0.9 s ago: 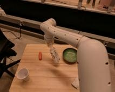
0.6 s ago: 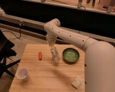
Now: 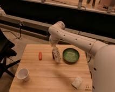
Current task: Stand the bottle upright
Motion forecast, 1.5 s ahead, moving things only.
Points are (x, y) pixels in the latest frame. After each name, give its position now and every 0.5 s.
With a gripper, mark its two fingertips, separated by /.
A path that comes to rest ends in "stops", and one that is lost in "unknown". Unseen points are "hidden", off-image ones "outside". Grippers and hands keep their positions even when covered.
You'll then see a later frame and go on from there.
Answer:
robot's right gripper: (53, 45)/(53, 45) (55, 46)/(55, 45) (52, 48)/(56, 45) (51, 49)/(60, 44)

